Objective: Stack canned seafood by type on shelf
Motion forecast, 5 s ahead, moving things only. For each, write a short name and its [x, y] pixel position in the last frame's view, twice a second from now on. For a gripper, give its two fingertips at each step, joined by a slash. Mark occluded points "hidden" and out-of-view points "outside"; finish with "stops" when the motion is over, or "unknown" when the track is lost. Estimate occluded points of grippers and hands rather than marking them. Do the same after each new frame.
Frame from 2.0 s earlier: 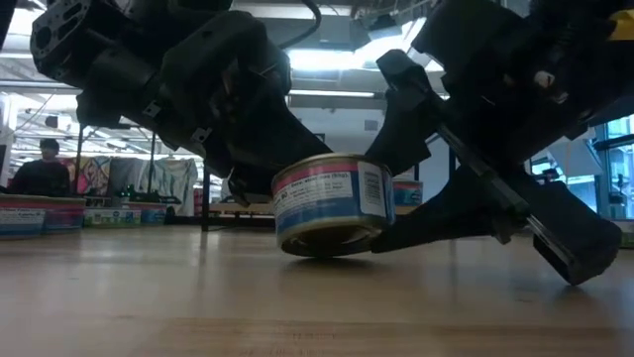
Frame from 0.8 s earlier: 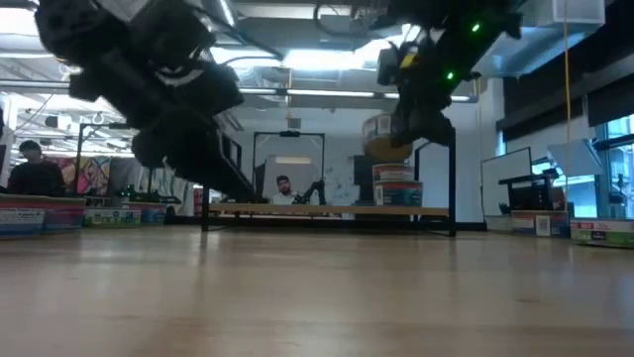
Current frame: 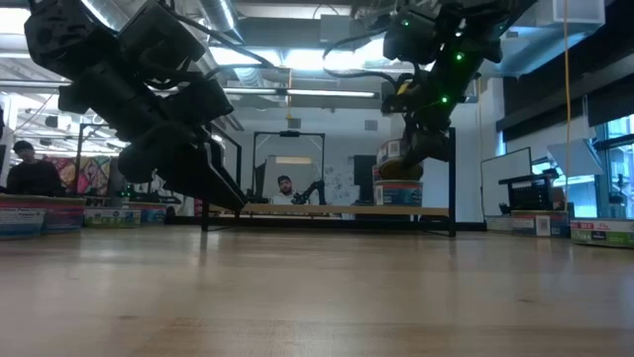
blue and pink seafood can: [6, 217] [6, 217] [6, 217] [6, 217] [15, 218] [27, 219] [79, 220] [194, 223] [285, 225] [293, 225] [313, 222]
robot's left gripper: [246, 202]/[241, 207] [245, 204]/[240, 209] [245, 204]/[240, 208] [220, 163]/[210, 161] [33, 168]/[24, 175] [1, 191]/outside [126, 203]/[113, 200] [277, 217]/[270, 217] [295, 175]/[286, 172] [296, 204]/[289, 204] [308, 221]/[306, 219]
robot's right gripper: [403, 166]/[401, 153] [401, 179]/[398, 157] [401, 165]/[399, 145] [366, 121]/[356, 115] [376, 154]/[369, 152] [377, 149]/[368, 147] [381, 157]/[371, 152] [379, 153]/[370, 149] [377, 148]/[367, 145] [352, 161]/[341, 156] [331, 222]/[317, 192]

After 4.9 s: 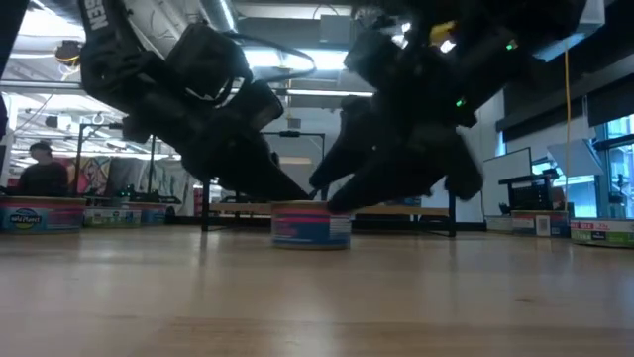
blue and pink seafood can: [311, 225] [319, 215] [320, 213] [322, 206] [330, 176] [326, 138] [323, 129] [331, 169] [344, 185] [348, 186] [349, 190]
robot's left gripper: [304, 218]/[301, 218] [311, 221]/[311, 216] [311, 220]/[312, 214] [311, 220]/[311, 213] [292, 186]/[292, 180] [233, 223]/[231, 223] [216, 229]/[214, 230] stops
robot's right gripper: [329, 211]/[313, 186] [345, 231]/[328, 198] [341, 241]/[326, 203] [335, 237]/[326, 209] [351, 178]/[341, 152] [331, 108]/[333, 91] [321, 128]/[327, 116] [329, 172]/[335, 161] [340, 184]/[347, 174] stops

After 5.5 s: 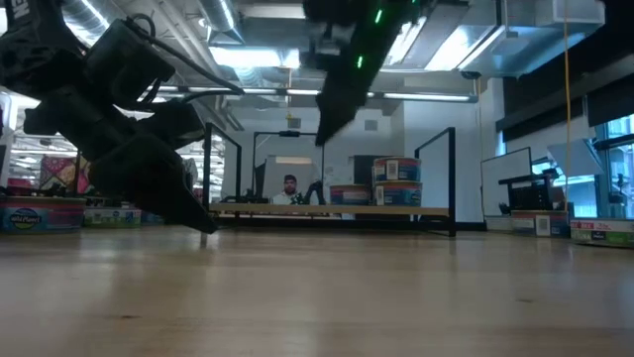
blue and pink seafood can: [43, 215] [43, 215] [43, 215] [70, 216] [98, 217] [159, 219] [243, 223] [280, 223] [286, 222] [292, 221] [297, 215]
robot's left gripper: [216, 229]/[214, 229] [218, 230]/[214, 231] [130, 173]/[133, 180] [68, 179]/[71, 190] [98, 195]/[96, 202] [214, 212]/[213, 212] [308, 159]/[305, 154] [281, 182]/[274, 181] [271, 197]/[263, 197] [276, 219]/[271, 218] [280, 219]/[277, 215]
robot's right gripper: [318, 144]/[325, 134] [352, 187]/[340, 170] [386, 236]/[376, 213] [384, 247]/[375, 223] [378, 243]/[370, 220] [381, 245]/[371, 221] [370, 238]/[363, 216] [330, 198]/[321, 181] [310, 167]/[299, 154] [290, 211]/[282, 178] [321, 226]/[305, 184]

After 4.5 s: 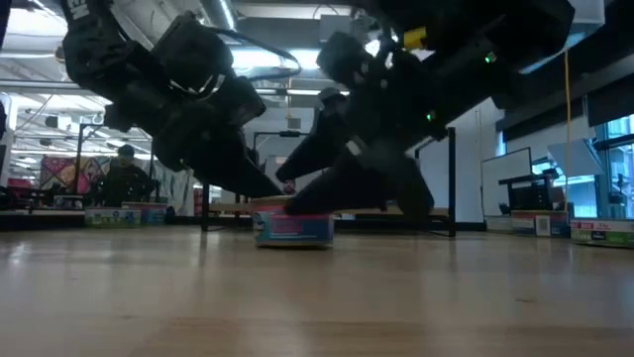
blue and pink seafood can: [292, 221] [297, 215] [298, 213] [300, 204] [312, 166] [326, 116] [343, 134] [347, 150] [351, 167] [351, 176] [351, 176]
robot's left gripper: [276, 219]/[271, 218] [280, 219]/[277, 215] [280, 219]/[277, 214] [281, 217]/[279, 212] [253, 183]/[252, 183] [228, 200]/[226, 201] [222, 205]/[220, 205] [222, 205]/[221, 204] [222, 205]/[221, 204] [223, 203]/[222, 202] [260, 150]/[259, 143]
robot's right gripper: [290, 211]/[282, 178] [321, 226]/[305, 184] [321, 239]/[303, 194] [317, 236]/[304, 206] [327, 164]/[318, 140] [326, 115]/[327, 99] [341, 134]/[346, 126] [344, 157]/[348, 150] [346, 170]/[350, 160] [339, 147]/[345, 129] [348, 99]/[342, 97]

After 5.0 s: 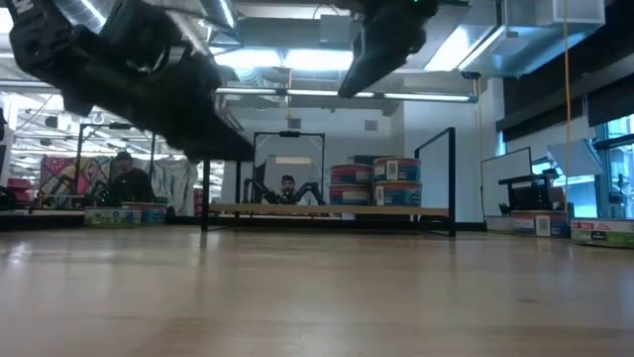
robot's left gripper: [256, 154]/[256, 147] [326, 123]/[328, 113] [405, 143]/[412, 134] [418, 137]/[426, 127] [420, 109]/[428, 96] [423, 96]/[429, 90] [419, 101]/[425, 100] [419, 104]/[424, 103] [418, 107]/[424, 105] [418, 106]/[427, 98] [361, 165]/[363, 164]
robot's right gripper: [347, 98]/[342, 97] [377, 146]/[367, 147] [432, 175]/[415, 172] [394, 90]/[374, 106] [367, 94]/[365, 97] [365, 95]/[362, 95] [366, 98]/[364, 97] [369, 100]/[366, 99] [372, 100]/[369, 100] [380, 97]/[375, 102] [475, 129]/[454, 130]

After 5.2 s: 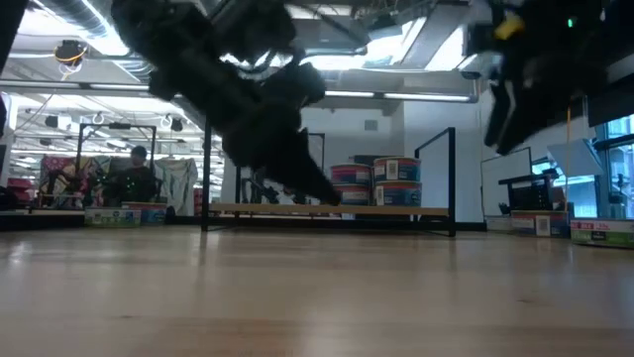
green and white seafood can: [609, 233] [609, 233] [603, 233] [574, 233] [545, 232] [458, 231] [415, 231] stops
robot's left gripper: [334, 199]/[336, 201] [328, 205]/[330, 206] [329, 204]/[332, 204] [329, 204]/[332, 204] [329, 203]/[331, 204] [330, 203]/[332, 204] [330, 203]/[332, 204] [346, 184]/[353, 181] [369, 150]/[378, 144] [384, 181]/[393, 175] [396, 215]/[406, 214]
robot's right gripper: [500, 154]/[488, 146] [557, 193]/[556, 183] [595, 204]/[595, 198] [600, 216]/[600, 210] [526, 225]/[527, 223] [448, 231]/[449, 230] [389, 215]/[389, 216] [414, 144]/[406, 156] [410, 125]/[397, 149] [452, 164]/[430, 172] [459, 211]/[435, 207]

